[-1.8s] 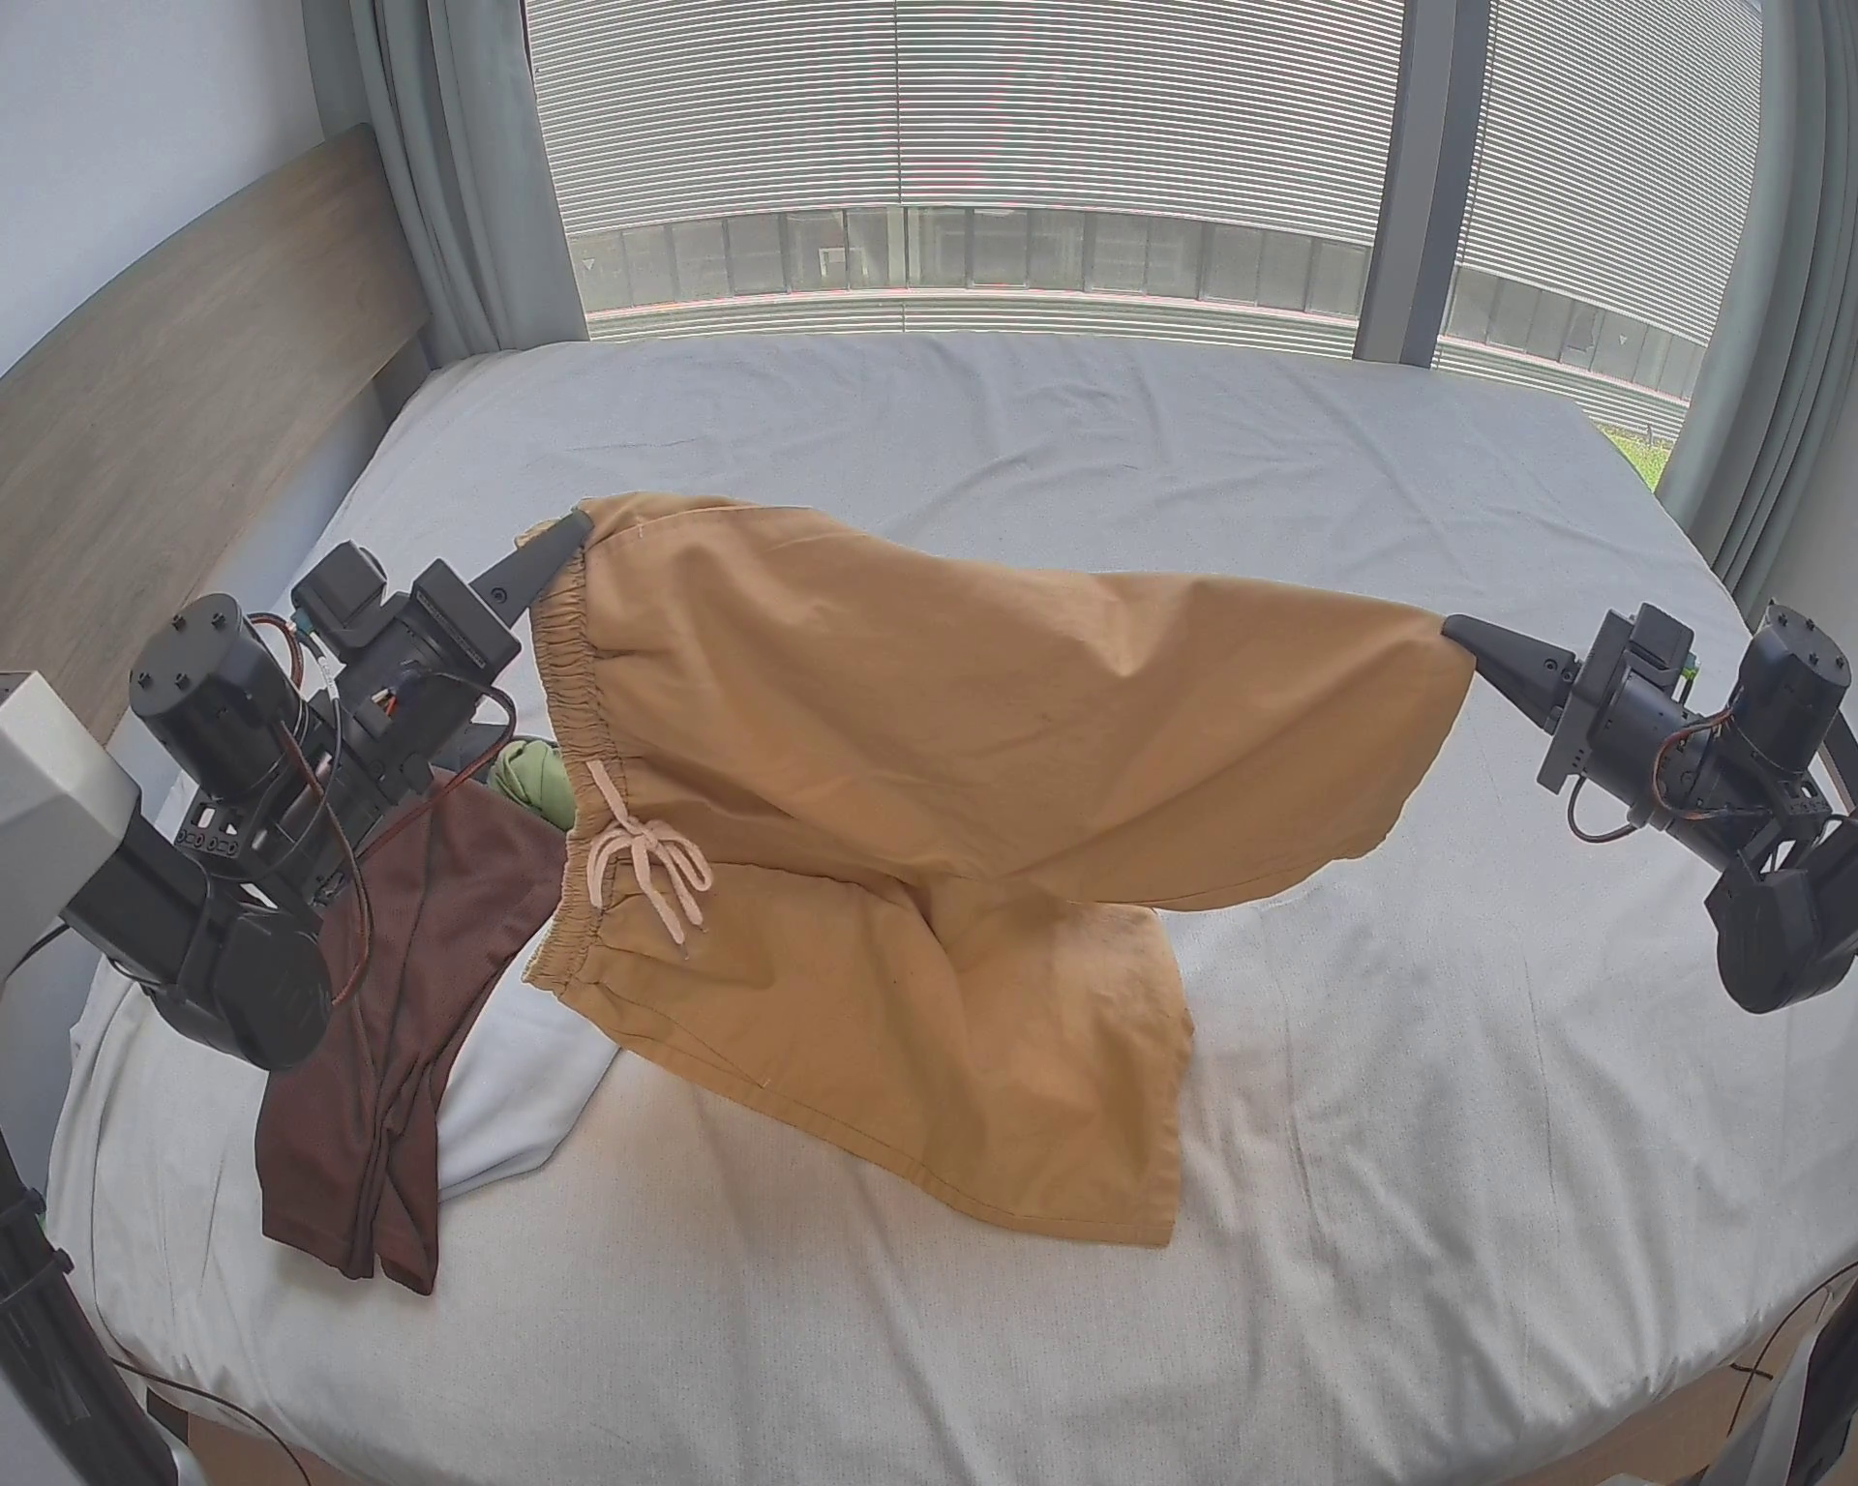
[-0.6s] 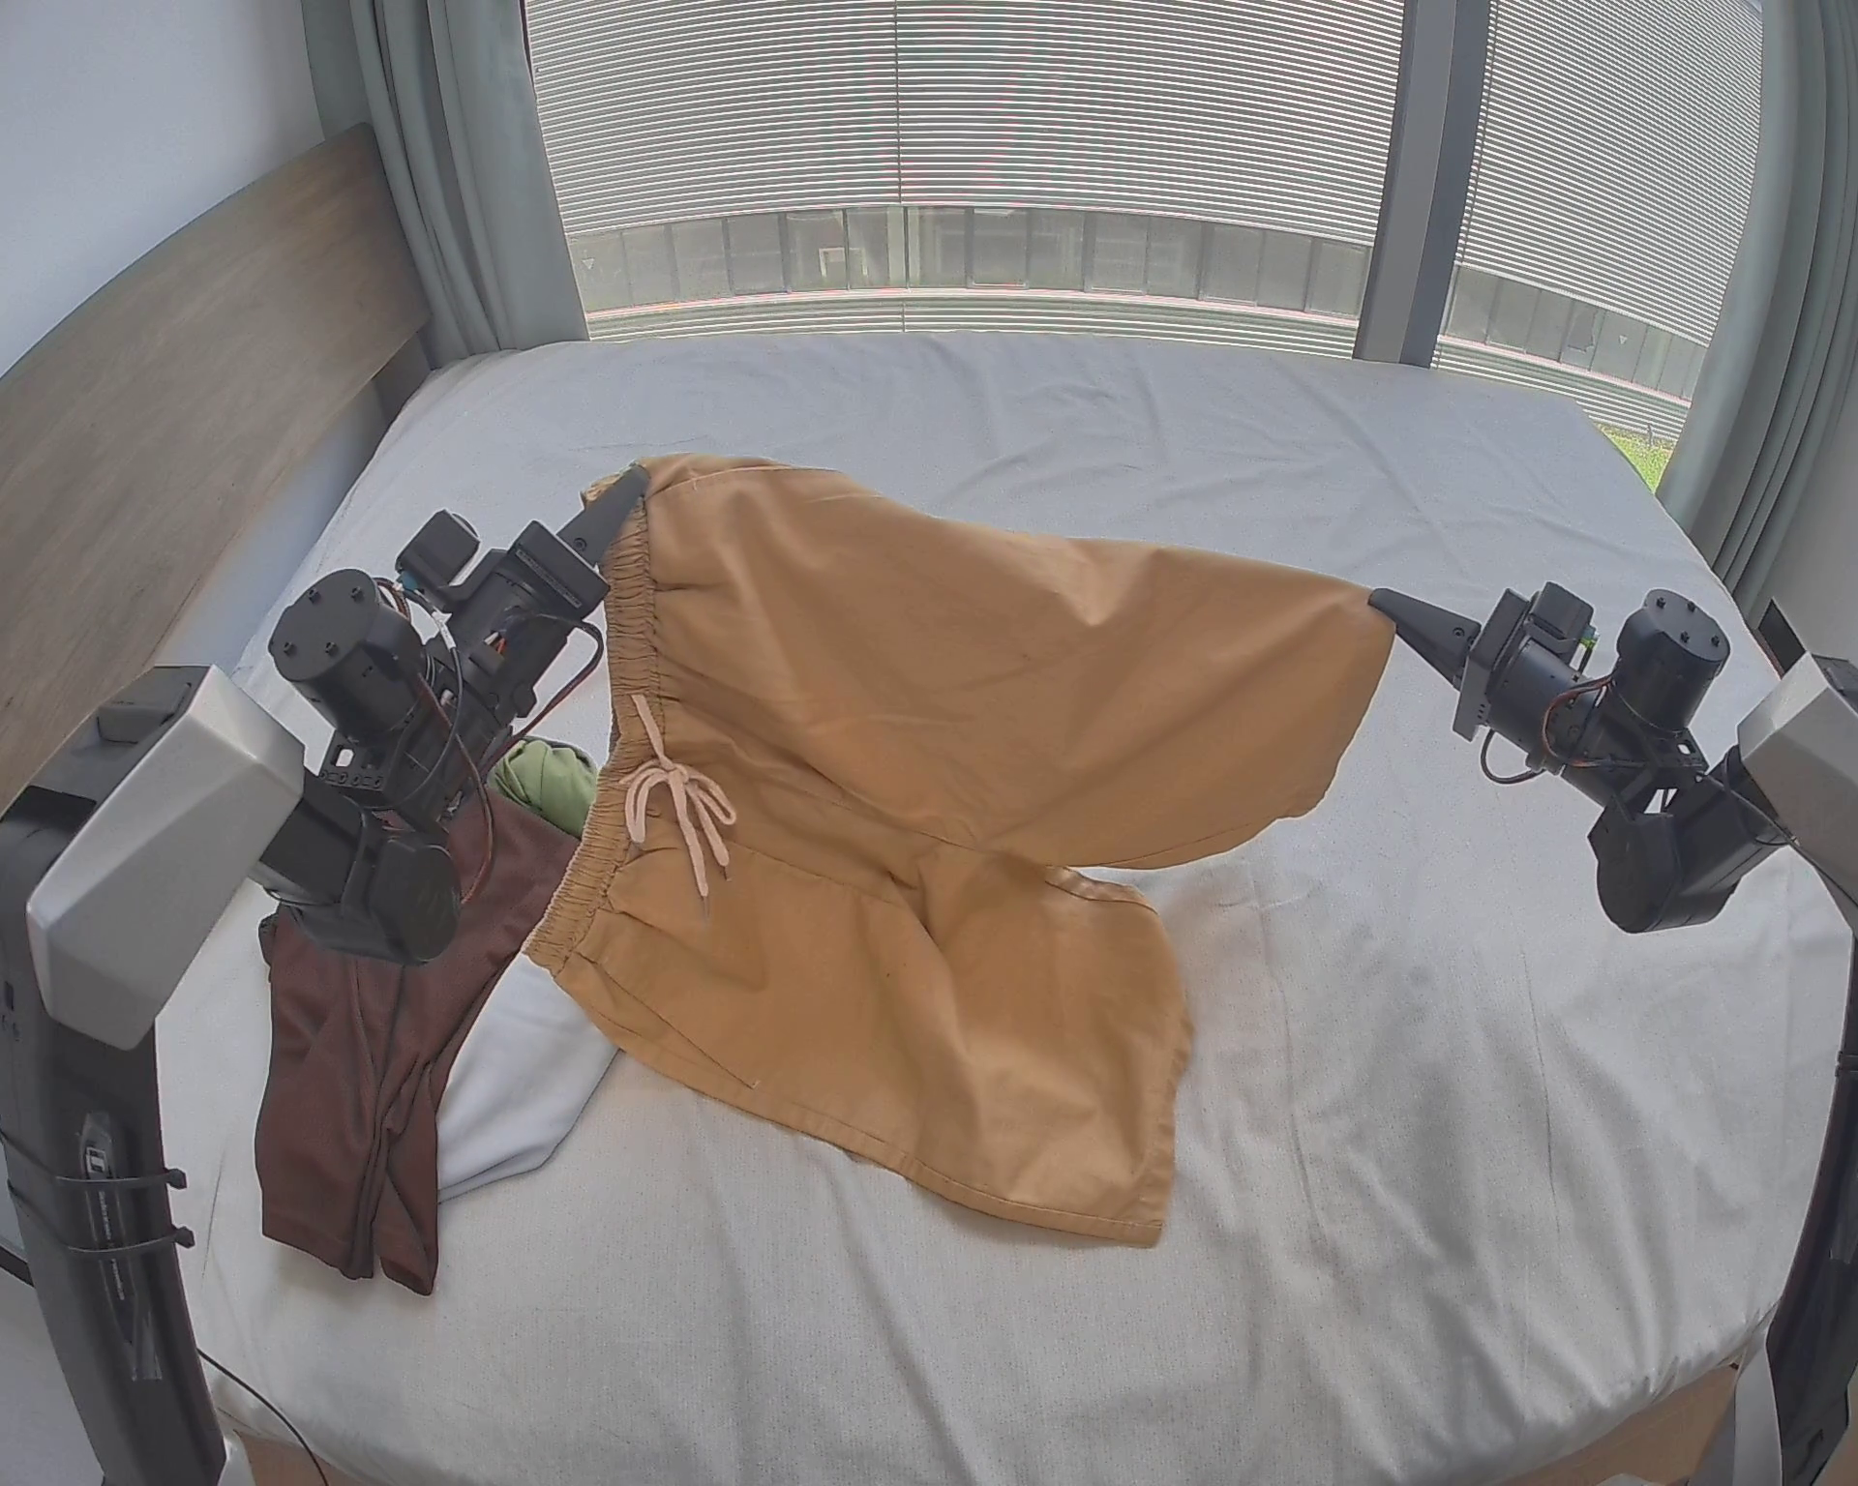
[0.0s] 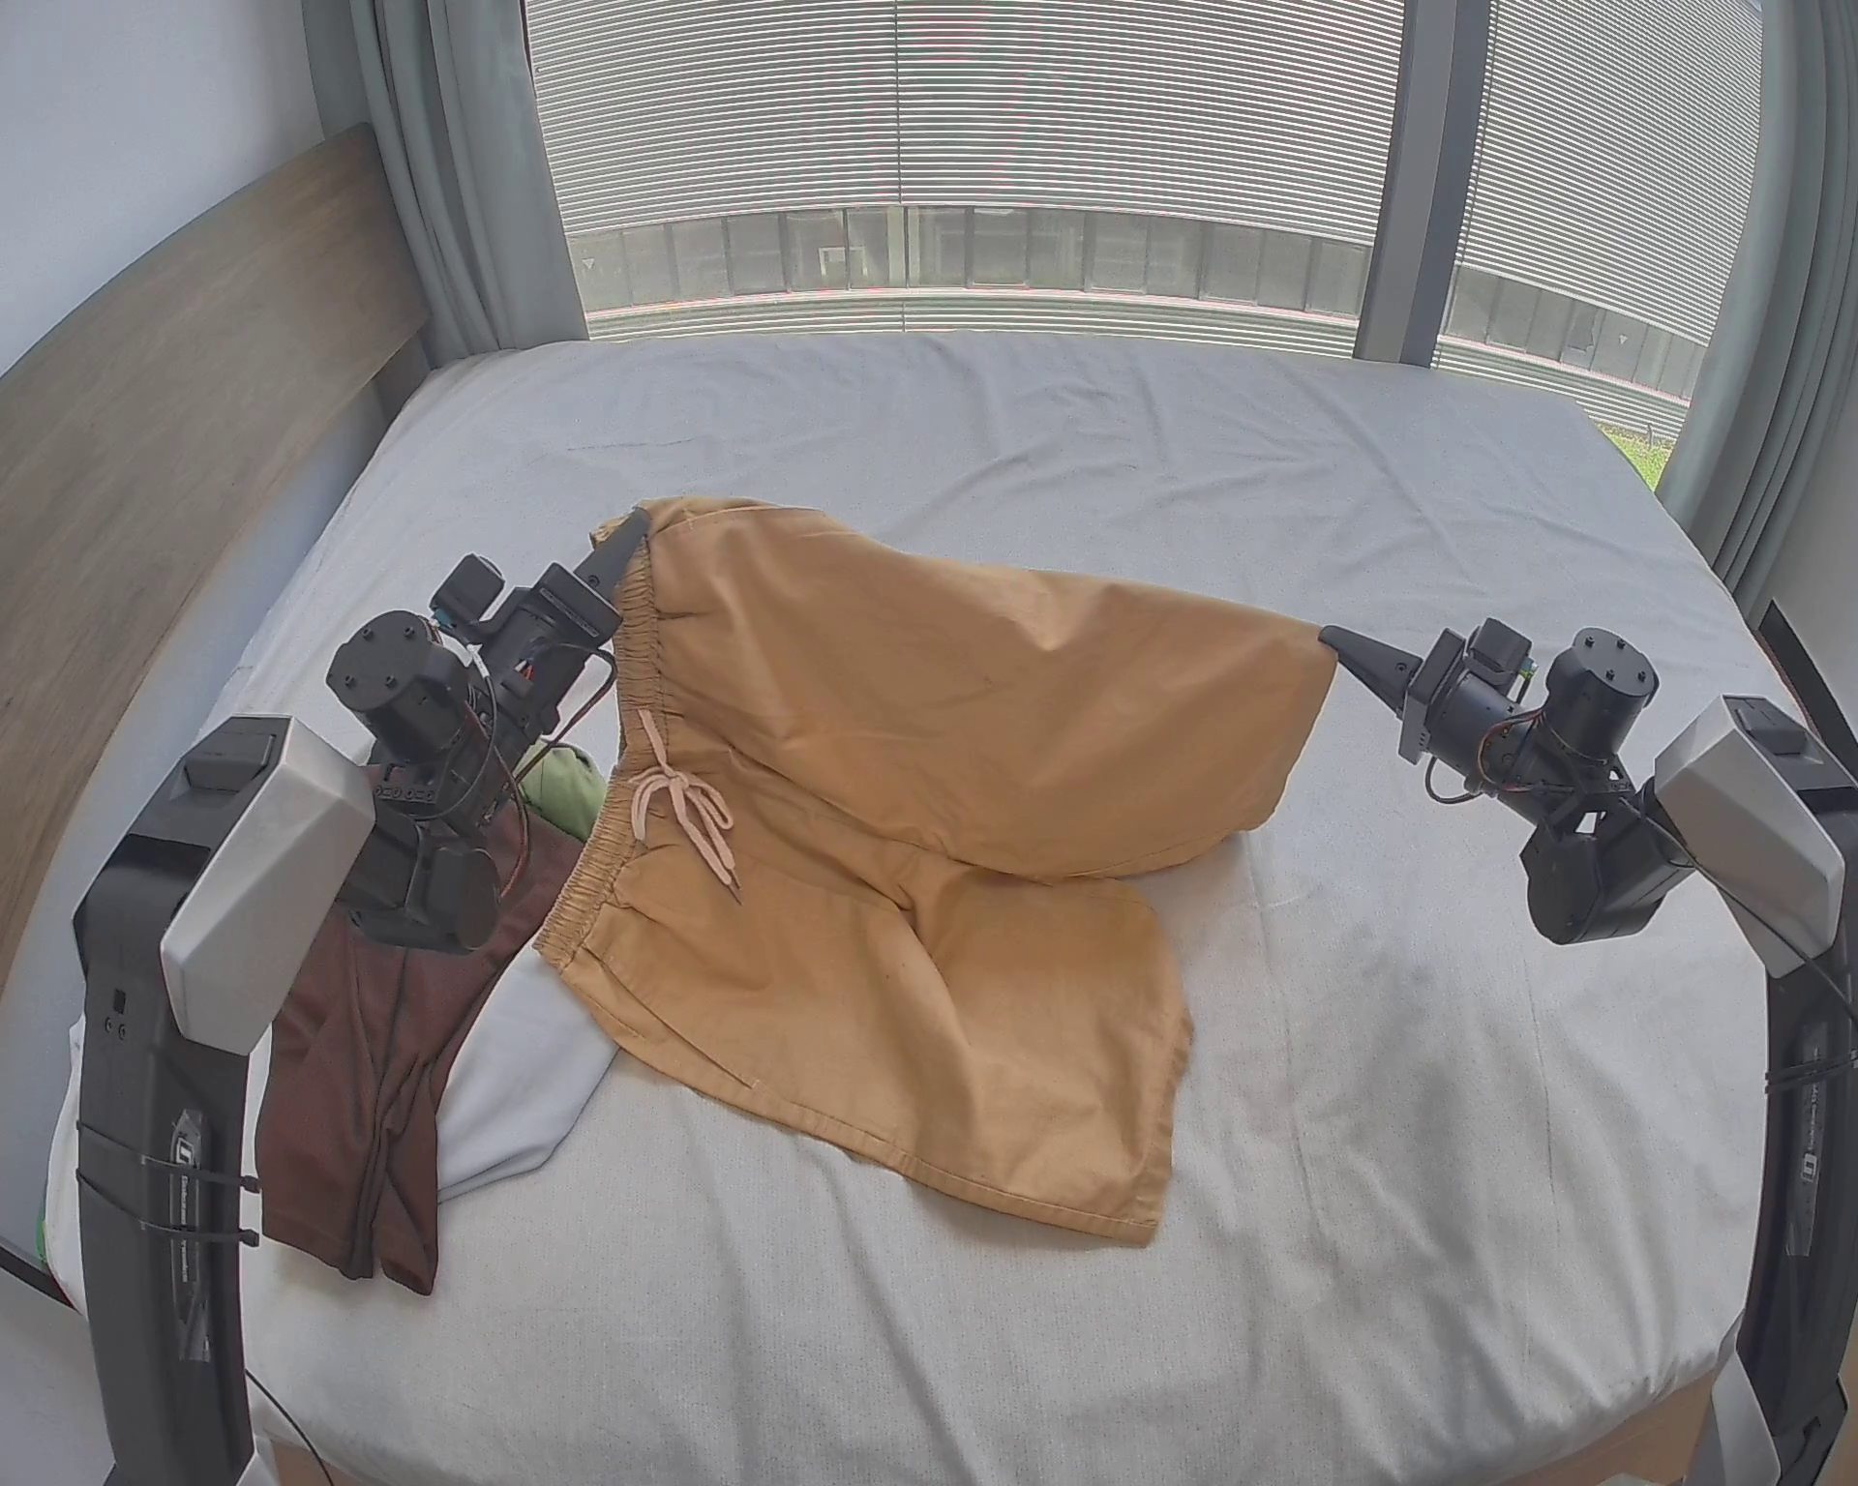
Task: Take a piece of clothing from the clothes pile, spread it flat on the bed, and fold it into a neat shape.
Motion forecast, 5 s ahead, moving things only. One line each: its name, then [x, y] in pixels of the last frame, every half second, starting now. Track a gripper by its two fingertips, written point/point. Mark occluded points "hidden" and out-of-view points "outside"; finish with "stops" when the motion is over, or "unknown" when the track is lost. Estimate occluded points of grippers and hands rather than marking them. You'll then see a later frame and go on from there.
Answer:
tan drawstring shorts: [920, 839] [900, 897] [900, 906] stops
robot's left gripper: [635, 521]/[638, 518] [629, 584]/[678, 531] [615, 619]/[667, 561] [575, 685]/[634, 629] [554, 771]/[613, 721] [529, 859]/[594, 824] stops
robot's right gripper: [1330, 628]/[1330, 631] [1314, 616]/[1320, 671] [1326, 659]/[1336, 718] [1319, 699]/[1331, 755] [1268, 822]/[1296, 862] [1197, 934]/[1235, 962] [1152, 996]/[1196, 1022] [1106, 962]/[1153, 986] [1127, 898]/[1170, 928] [1162, 924]/[1205, 956] [1099, 1018]/[1155, 1037]

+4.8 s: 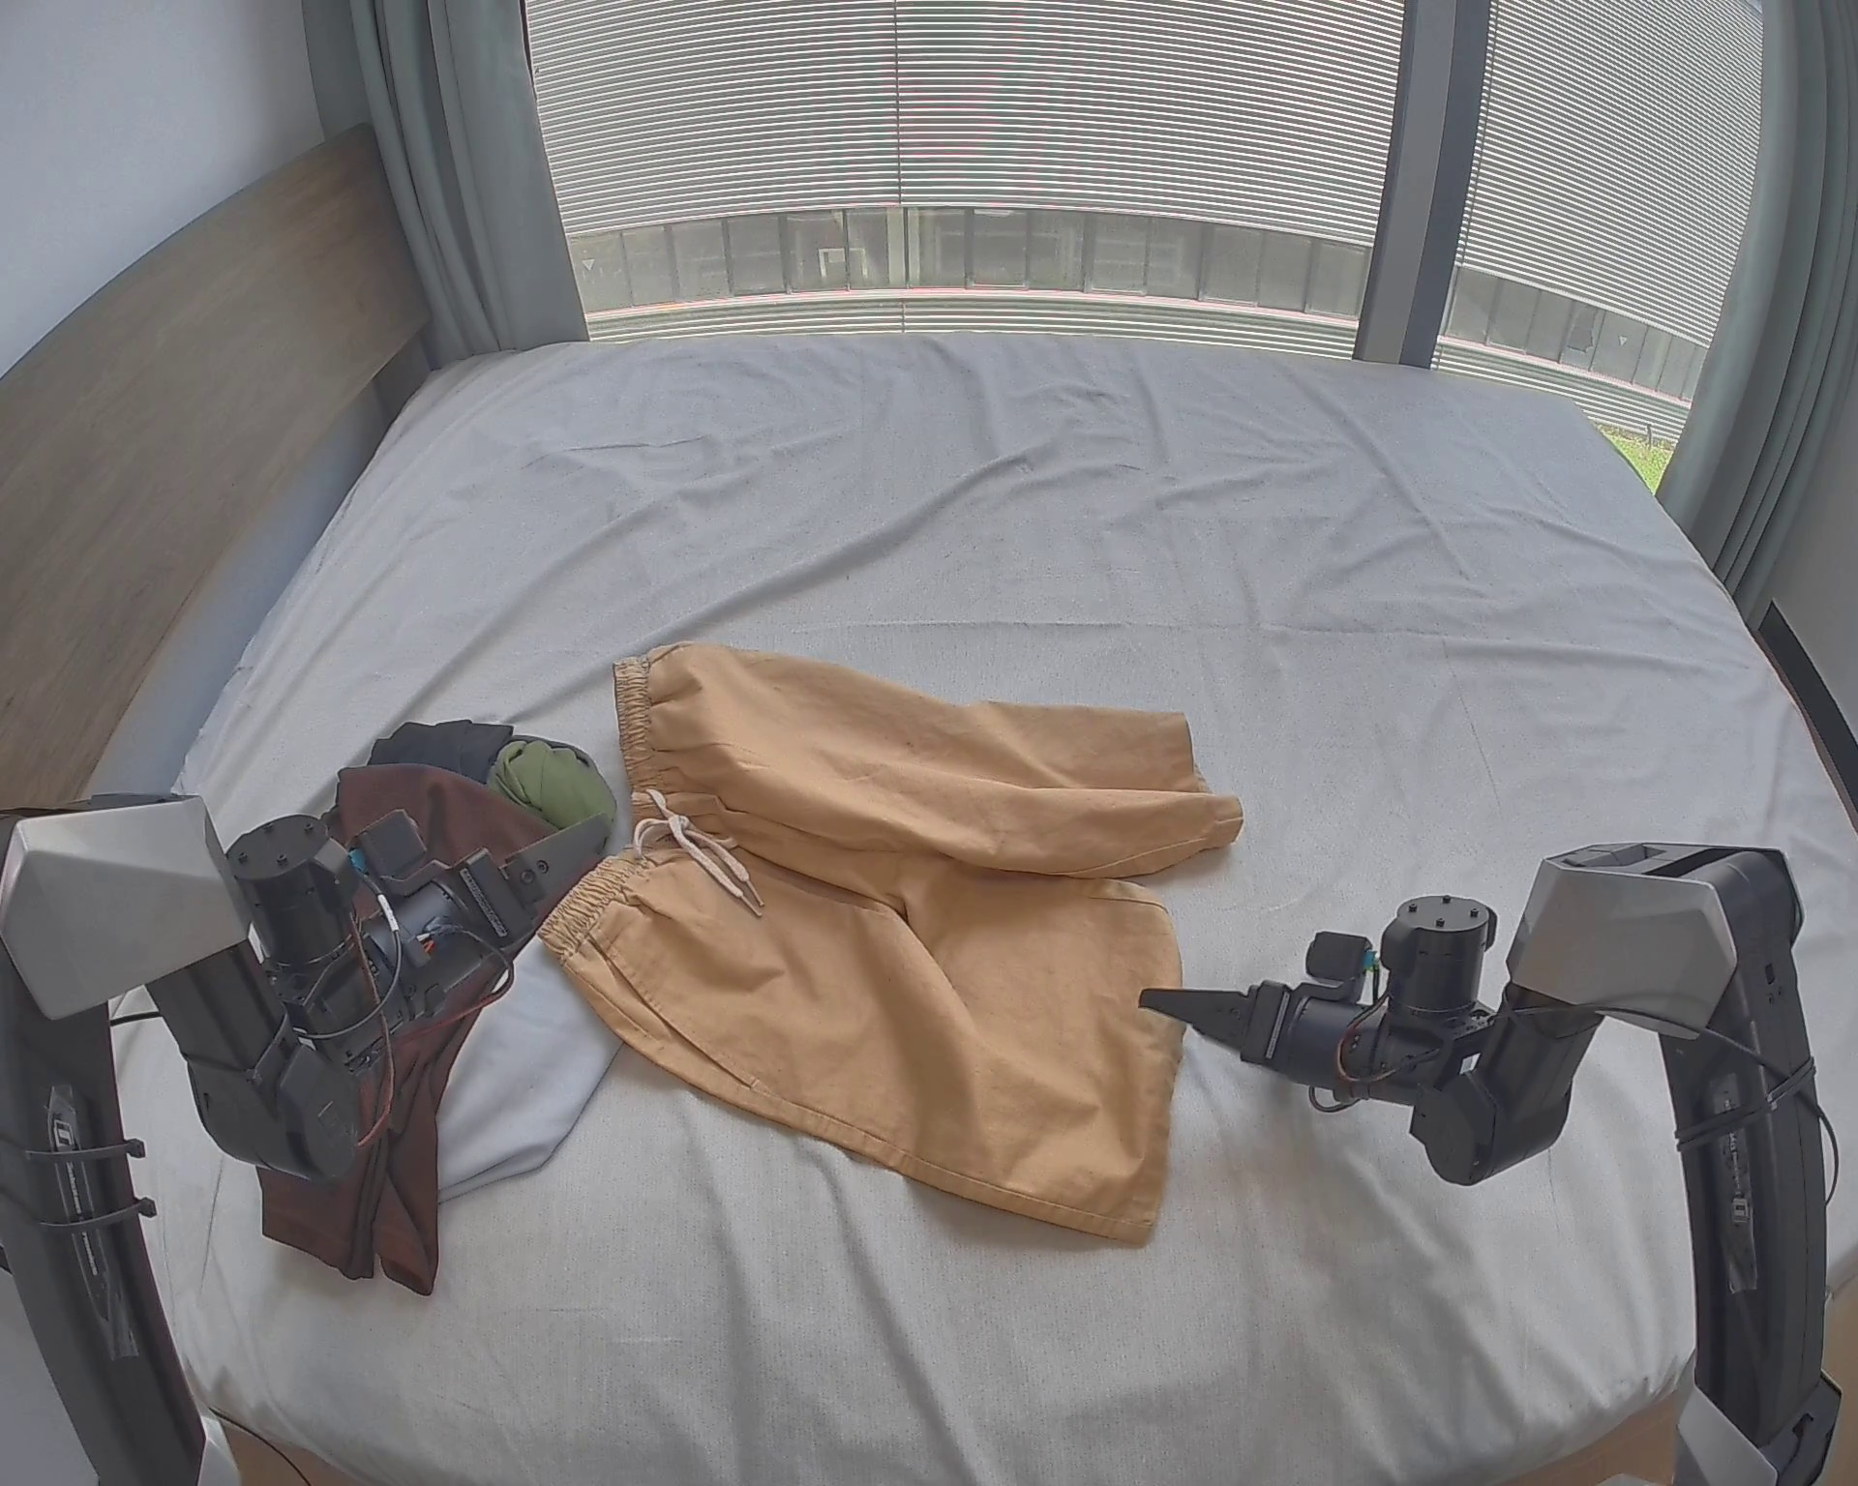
robot's left gripper: [533, 856]/[599, 821] [529, 855]/[595, 820] [527, 857]/[593, 823] [538, 877]/[604, 843] [539, 915]/[605, 879] [542, 935]/[609, 897] [533, 944]/[600, 905] [547, 926]/[613, 887] [576, 907]/[582, 904] stops
robot's right gripper: [1148, 995]/[1200, 1019] [1075, 978]/[1124, 1005] [1143, 870]/[1177, 914] [1242, 845]/[1274, 890] [1233, 915]/[1273, 950] [1228, 938]/[1271, 967] [1223, 943]/[1266, 971] [1219, 951]/[1264, 978] [1198, 1048]/[1253, 1056] [1132, 1176]/[1194, 1167] [1114, 1191]/[1182, 1188]

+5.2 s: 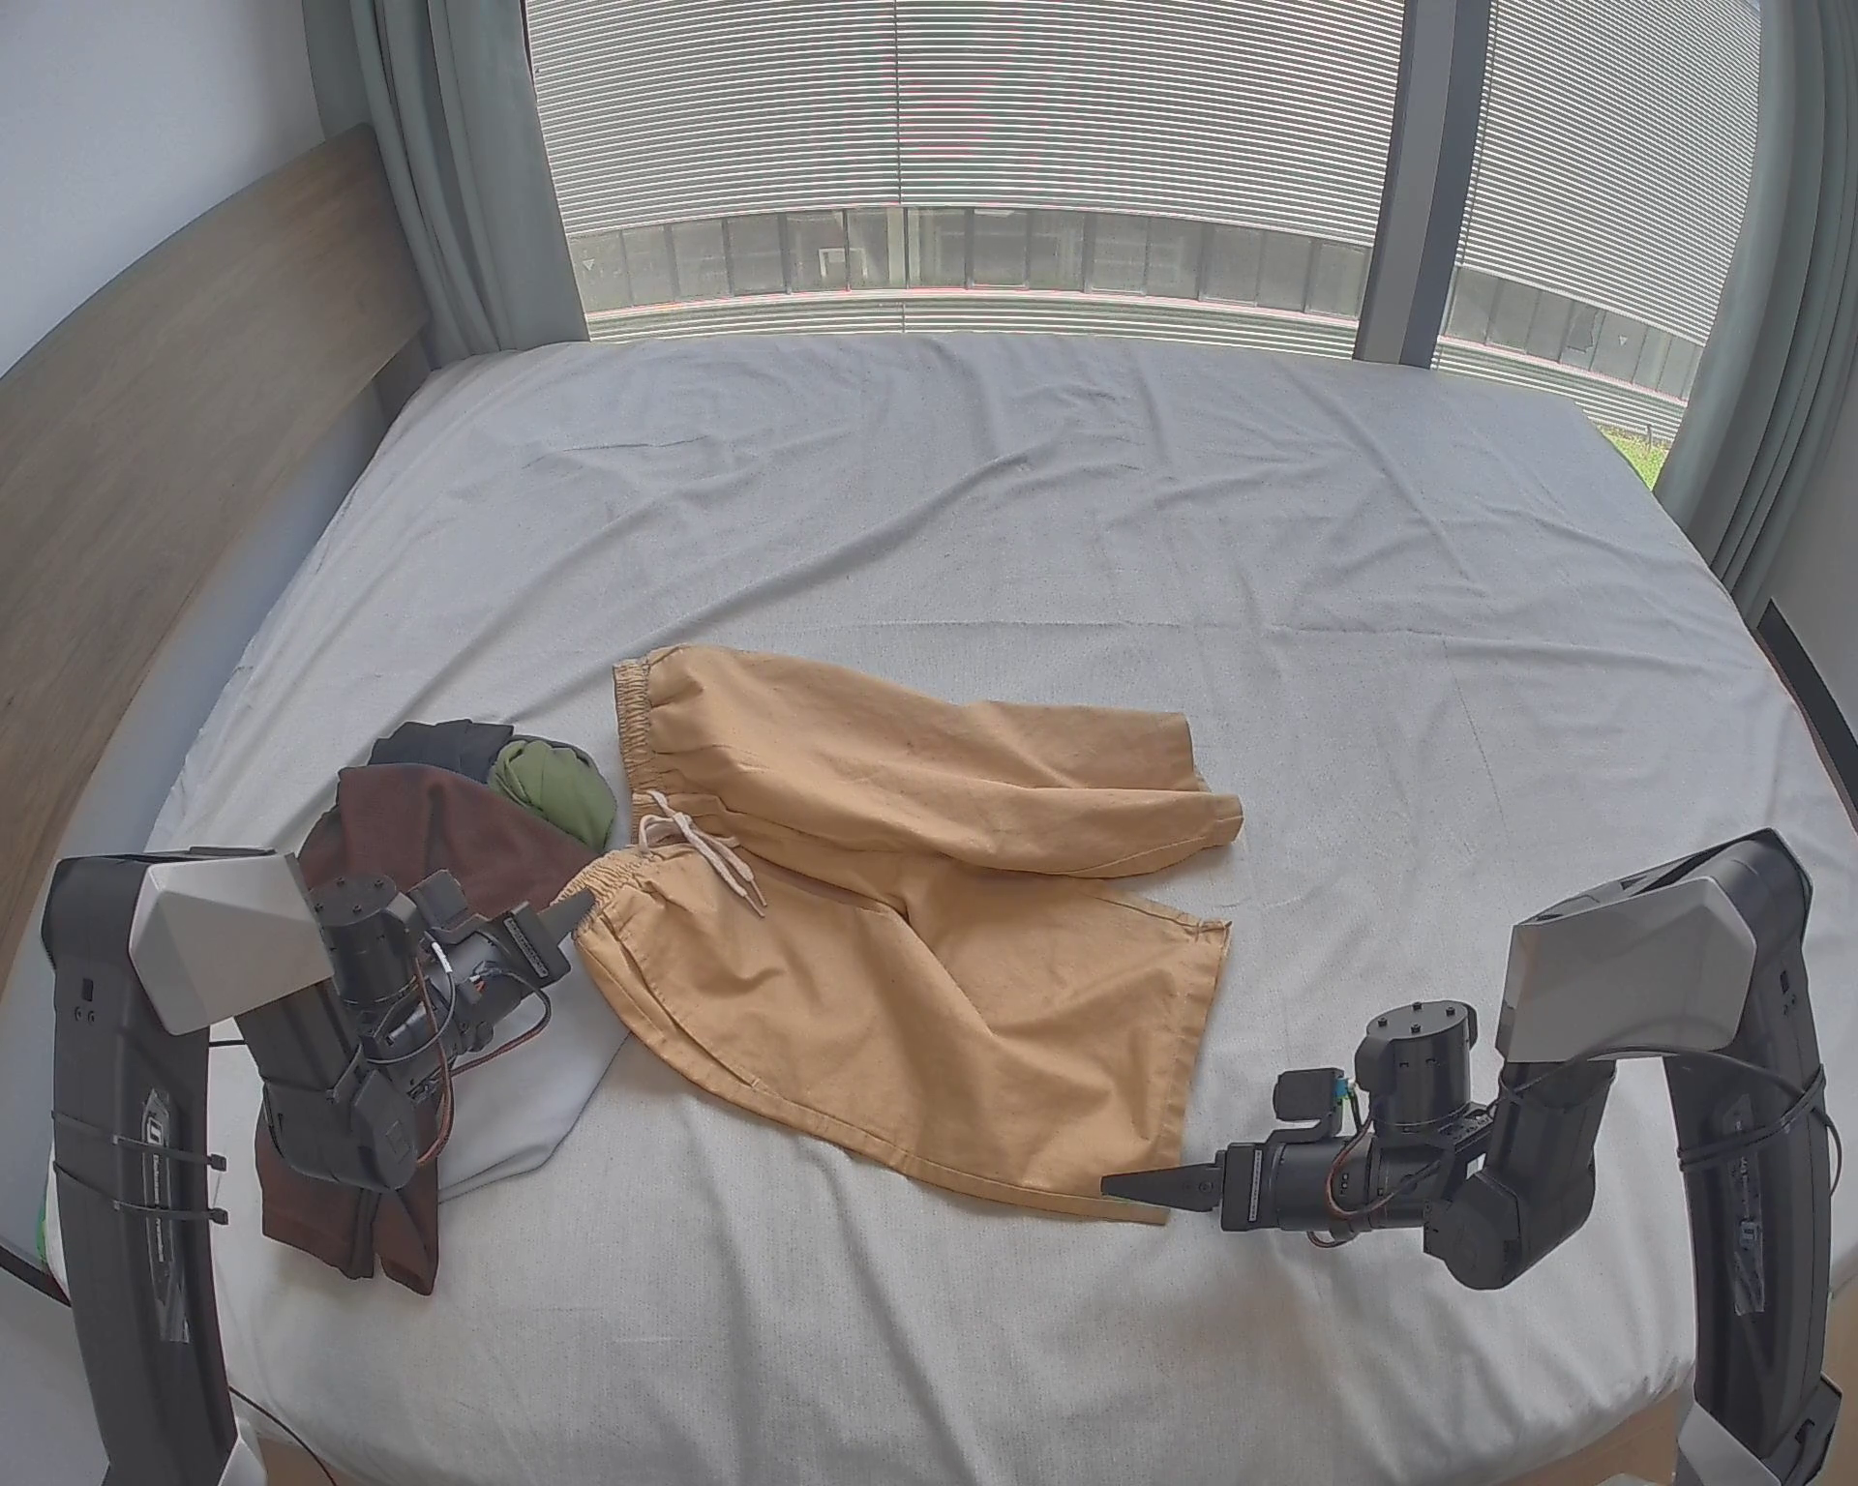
tan drawstring shorts: [909, 914] [911, 915] [914, 917] [922, 930] [931, 955] [937, 984] [947, 1006] stops
robot's left gripper: [581, 897]/[587, 894] [580, 897]/[586, 894] [578, 901]/[583, 898] [594, 944]/[600, 941] [596, 1036]/[602, 1034] [583, 1107]/[590, 1106] [592, 1152]/[599, 1151] [595, 1163]/[602, 1163] [549, 1141]/[639, 1137] [552, 1107]/[640, 1099] [555, 1105]/[642, 1093]
robot's right gripper: [1108, 1176]/[1176, 1174] [1114, 1165]/[1166, 1164] [1144, 1173]/[1148, 1173] [1214, 1140]/[1217, 1141] [1240, 1152]/[1243, 1153] [1262, 1187]/[1266, 1187] [1292, 1207]/[1296, 1207] [1297, 1212]/[1301, 1212] [1279, 1103]/[1347, 1107] [1271, 859]/[1336, 876] [1226, 811]/[1292, 832]

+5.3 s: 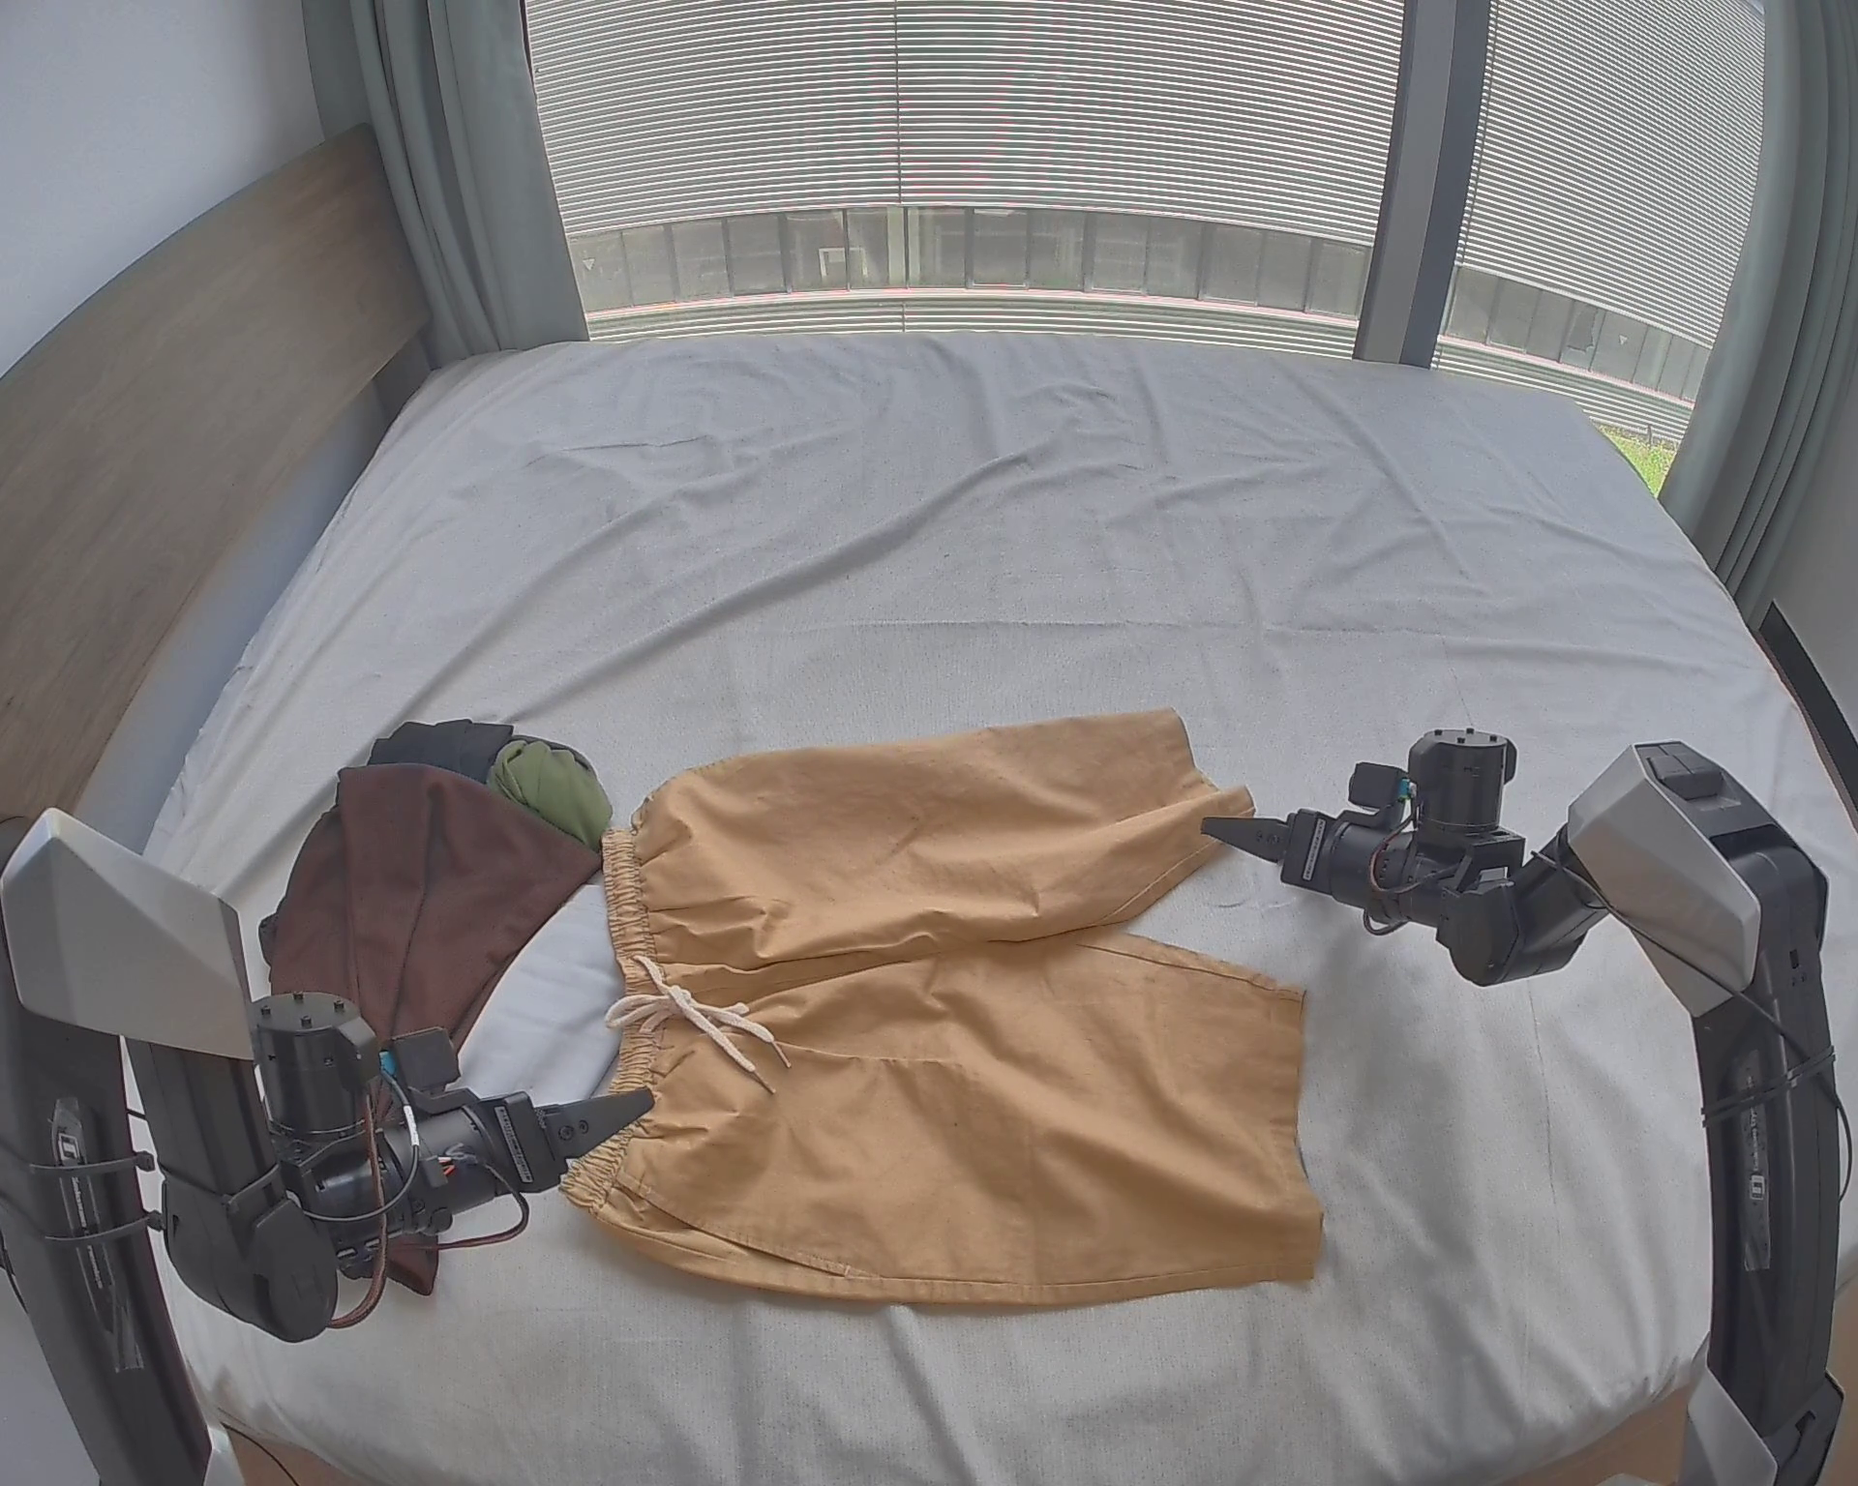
robot's left gripper: [559, 1107]/[646, 1095] [563, 1113]/[650, 1098] [564, 1115]/[650, 1100] [563, 1115]/[649, 1100] [561, 1113]/[647, 1097] [558, 1114]/[644, 1098] [553, 1145]/[637, 1126] [567, 1183]/[652, 1163] [596, 1176]/[620, 1171] stops
robot's right gripper: [1208, 819]/[1275, 839] [1195, 805]/[1261, 823] [1228, 830]/[1233, 831] [1260, 888]/[1265, 890] [1284, 925]/[1289, 926] [1257, 956]/[1323, 977] [1275, 1012]/[1352, 1027] [1283, 1020]/[1360, 1032] [1290, 1072]/[1369, 1079] [1264, 1180]/[1345, 1168] [1233, 1263]/[1314, 1238]

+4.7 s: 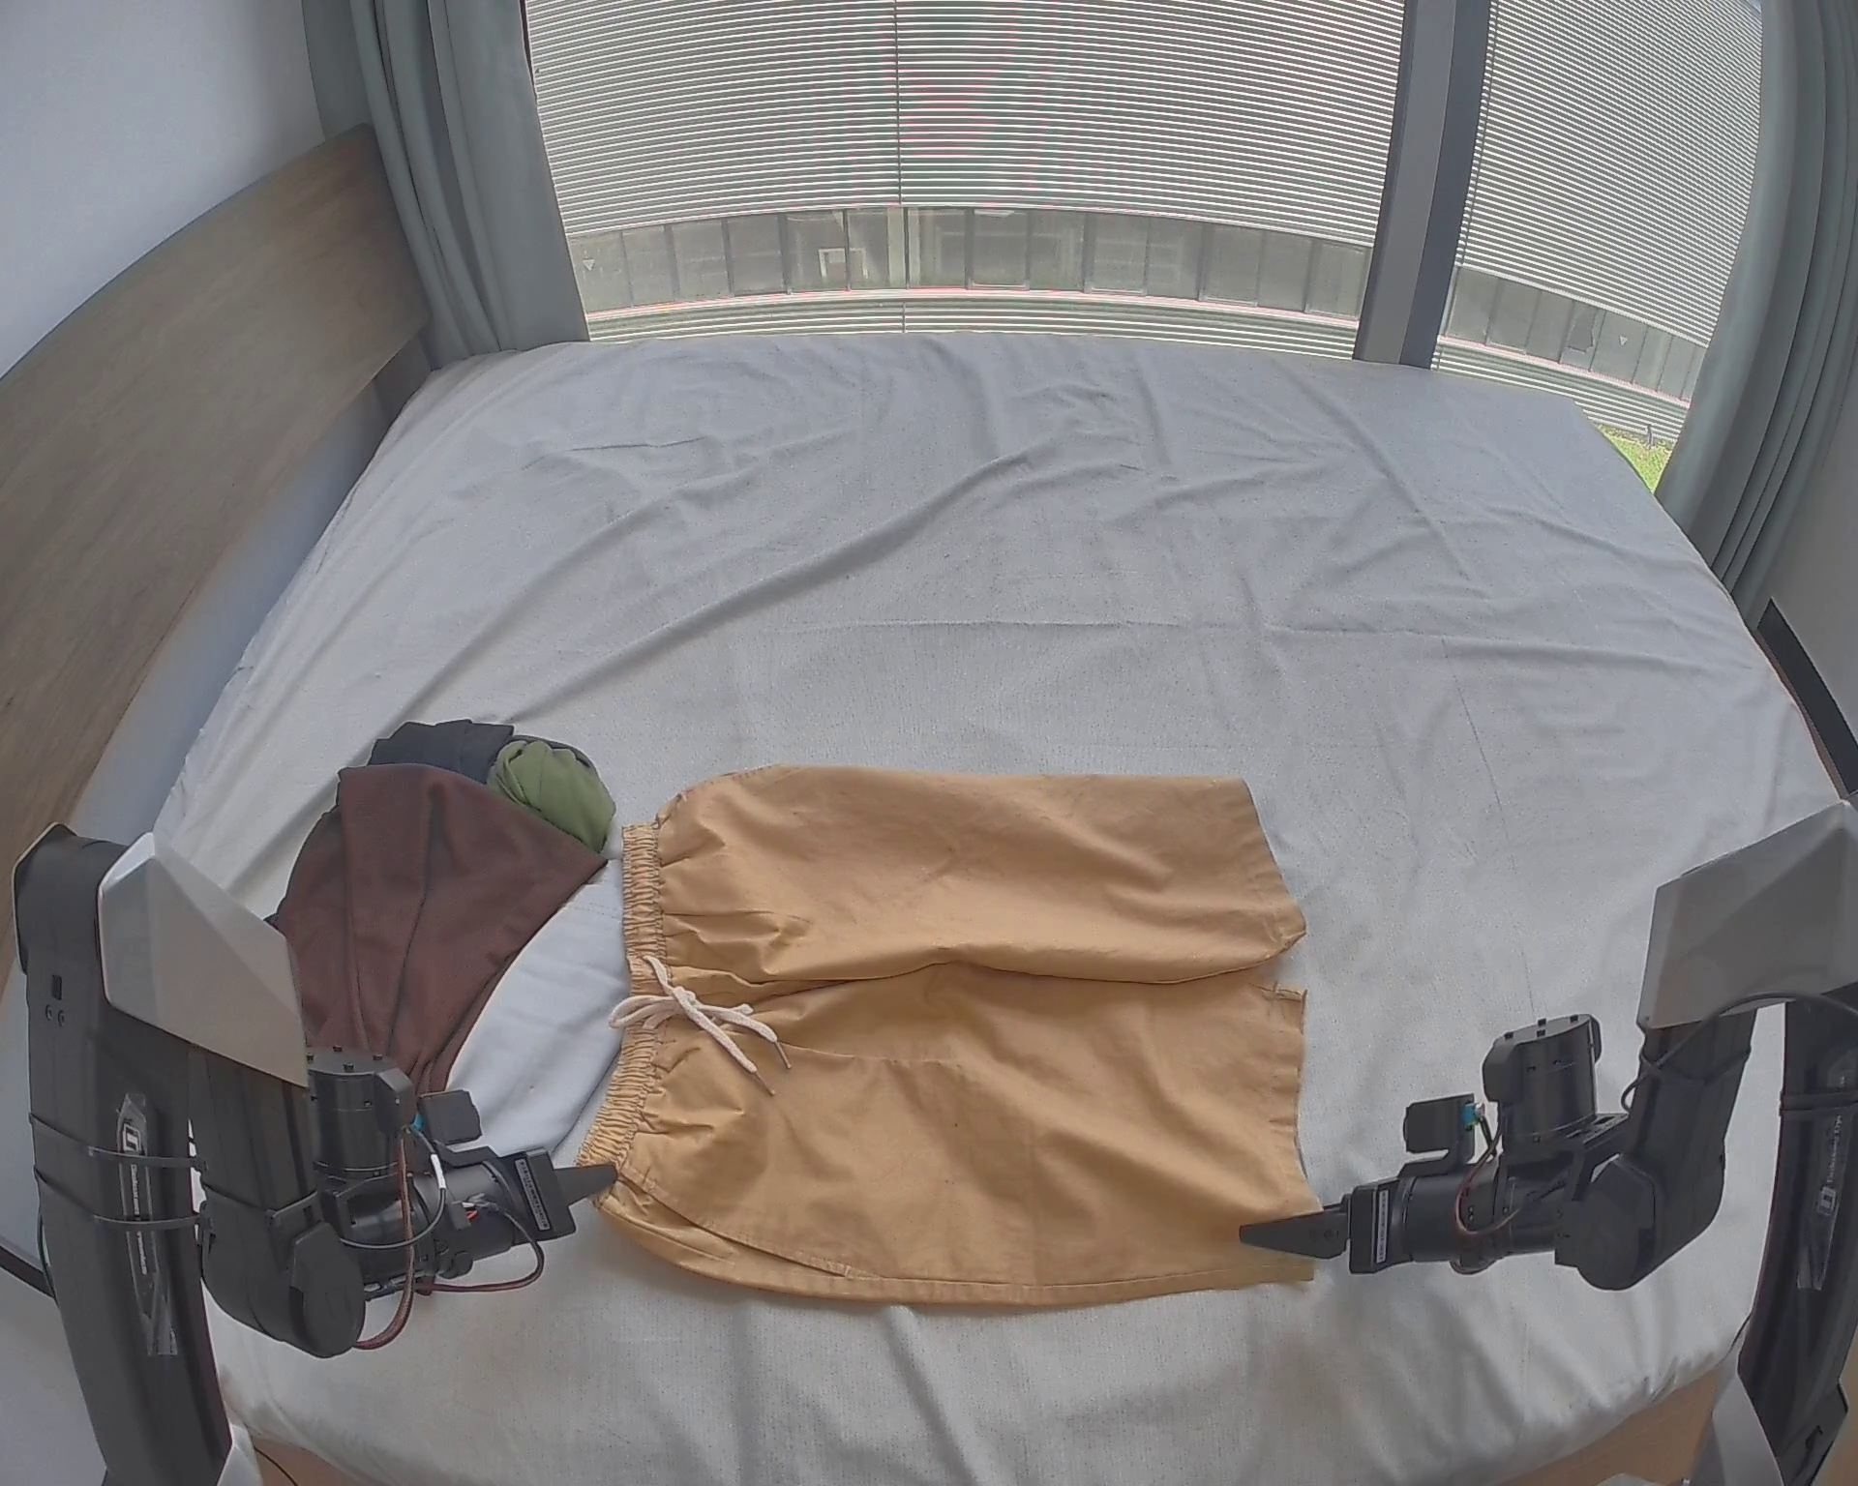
tan drawstring shorts: [955, 1033] [955, 1033] [960, 1044] [964, 1061] [963, 1046] [960, 1009] [958, 972] [968, 941] [979, 910] [987, 885] [993, 888]
robot's left gripper: [605, 1172]/[612, 1170] [605, 1171]/[612, 1169] [601, 1172]/[608, 1171] [595, 1219]/[602, 1218] [576, 1162]/[582, 1161] [575, 1065]/[580, 1063] [567, 988]/[572, 984] [575, 954]/[580, 950] [578, 911]/[583, 907] [578, 889]/[583, 883] [600, 880]/[605, 875]
robot's right gripper: [1246, 1220]/[1328, 1200] [1253, 1261]/[1291, 1250] [1282, 1278]/[1286, 1276] [1306, 1299]/[1311, 1297] [1308, 1227]/[1312, 1224] [1303, 1109]/[1308, 1107] [1316, 986]/[1320, 985] [1331, 880]/[1334, 880] [1350, 770]/[1354, 771] [1359, 710]/[1362, 712] [1339, 705]/[1342, 707]

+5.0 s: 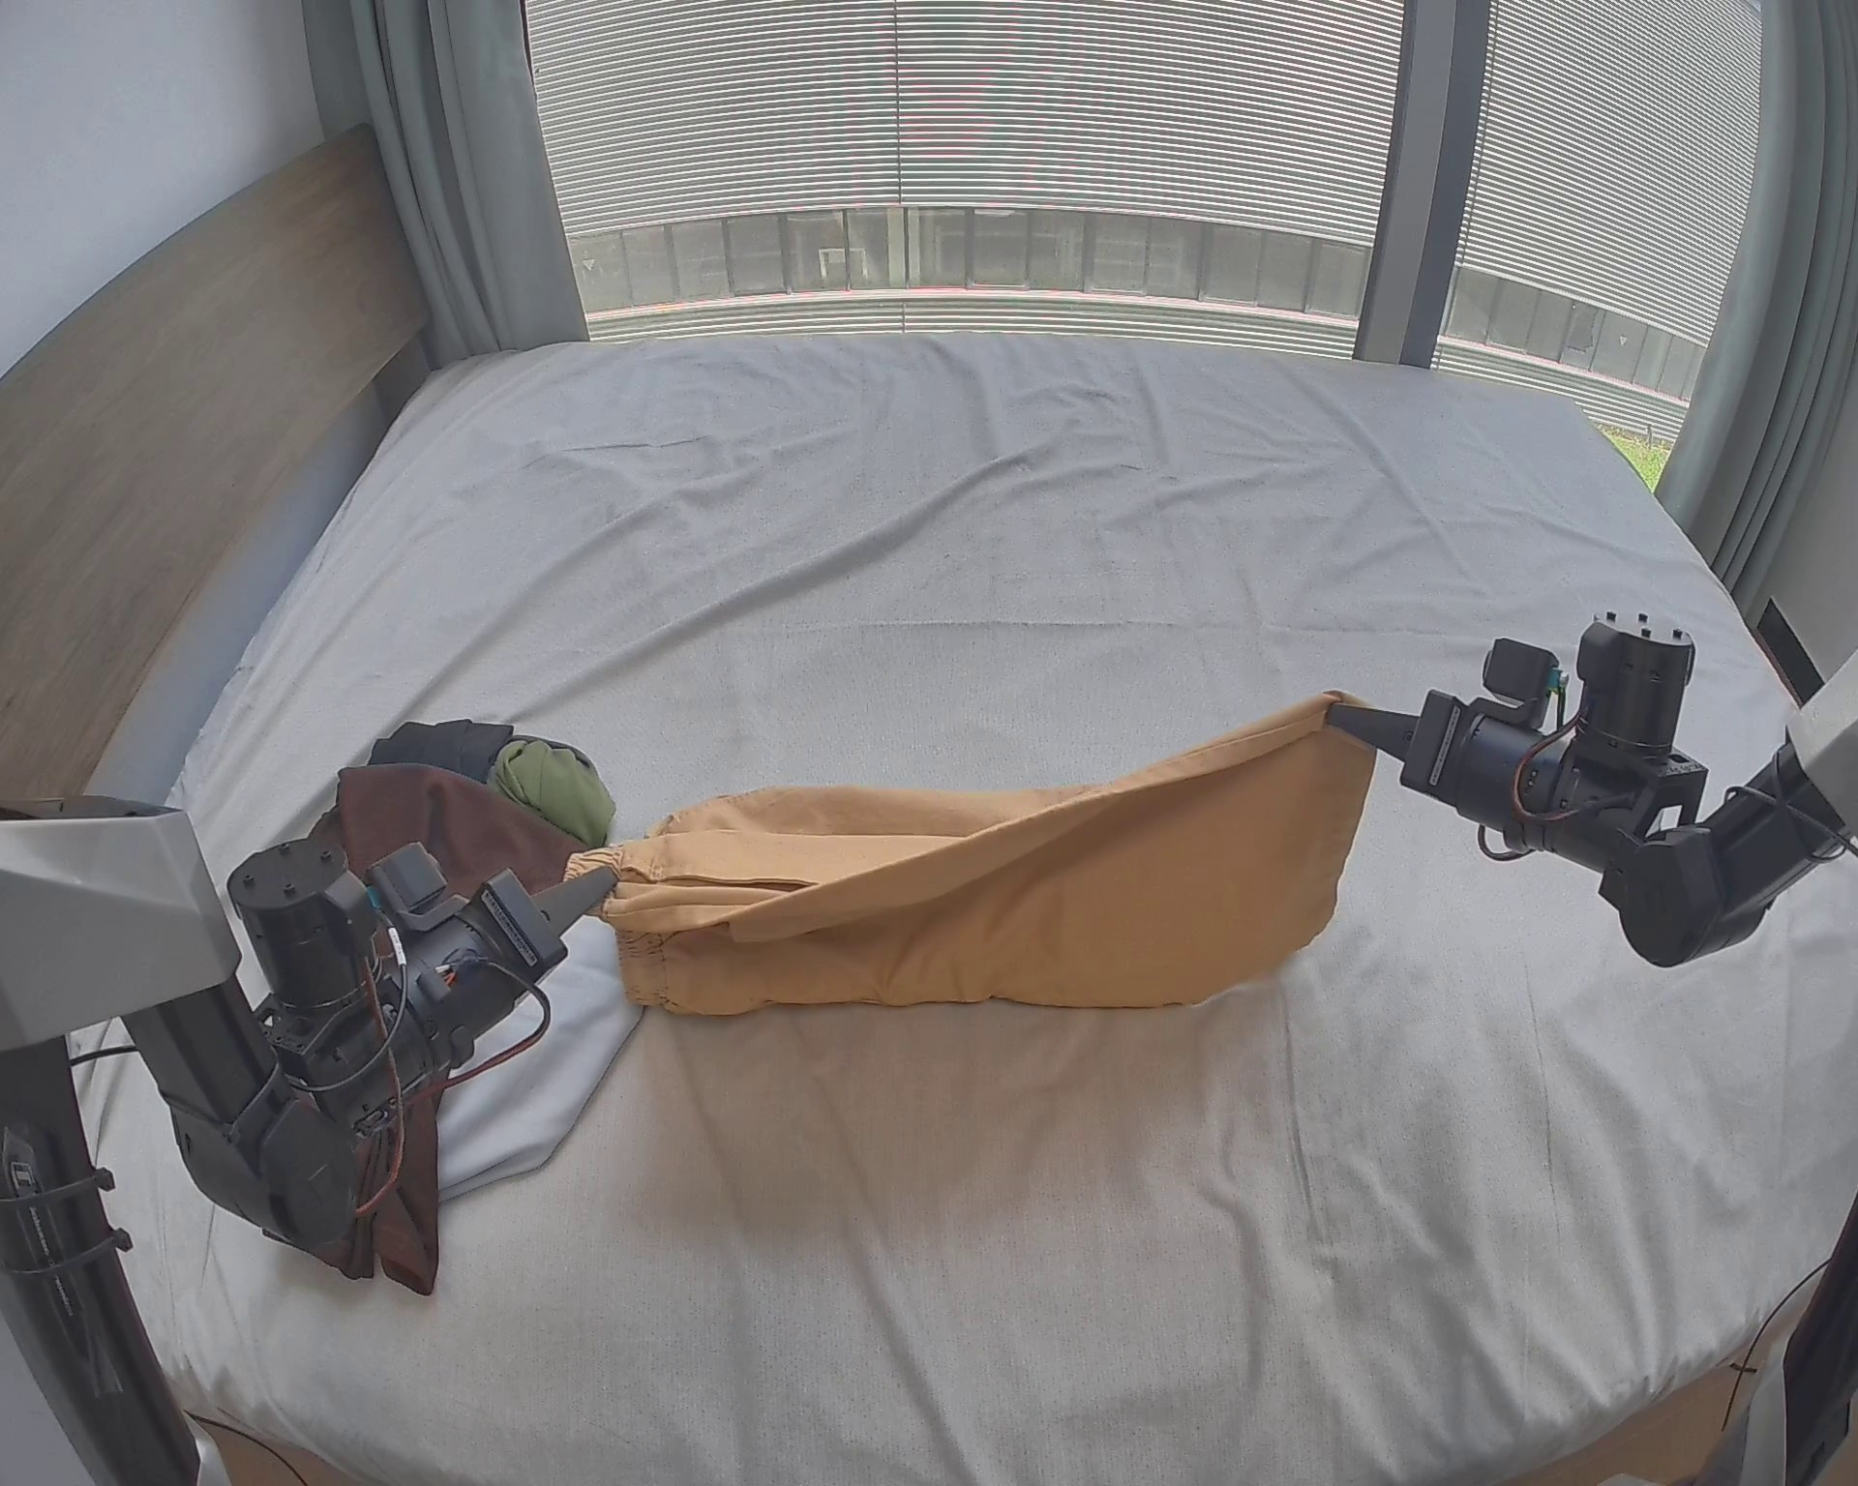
tan drawstring shorts: [993, 888] [984, 876] [970, 874] [956, 878] stops
robot's left gripper: [600, 880]/[605, 875] [597, 854]/[603, 849] [594, 839]/[599, 834] [575, 840]/[585, 827] [551, 848]/[608, 777] [550, 849]/[613, 784] [571, 874]/[644, 823] stops
robot's right gripper: [1339, 705]/[1342, 707] [1304, 671]/[1308, 673] [1260, 674]/[1264, 677] [1225, 682]/[1229, 685] [1213, 671]/[1275, 708] [1222, 830]/[1290, 871] [1208, 958]/[1285, 988] [1172, 950]/[1251, 979] [1117, 909]/[1195, 939] [1106, 918]/[1168, 941] [1168, 953]/[1172, 954]

